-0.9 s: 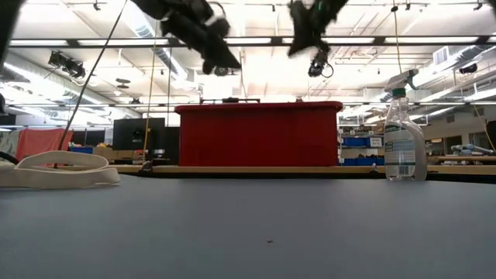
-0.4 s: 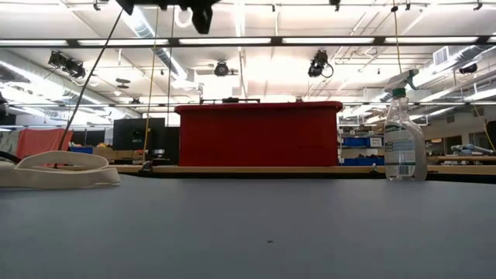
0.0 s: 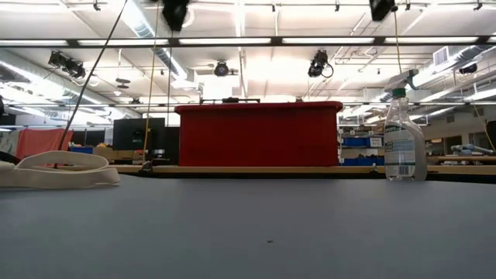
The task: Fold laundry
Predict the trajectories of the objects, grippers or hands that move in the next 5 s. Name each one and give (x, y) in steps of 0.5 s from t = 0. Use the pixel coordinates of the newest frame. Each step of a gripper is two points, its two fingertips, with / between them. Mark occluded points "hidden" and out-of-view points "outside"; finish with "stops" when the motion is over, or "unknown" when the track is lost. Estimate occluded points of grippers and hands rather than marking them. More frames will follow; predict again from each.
robot's left gripper: outside (160, 26)/(160, 26) (135, 56)/(135, 56) (119, 69)/(119, 69) (119, 77)/(118, 77) (127, 71)/(126, 70) stops
robot's right gripper: outside outside (368, 7)/(368, 7) (383, 36)/(383, 36) (391, 44)/(391, 44) (393, 45)/(392, 45) (405, 54)/(402, 56) (410, 58)/(407, 60) stops

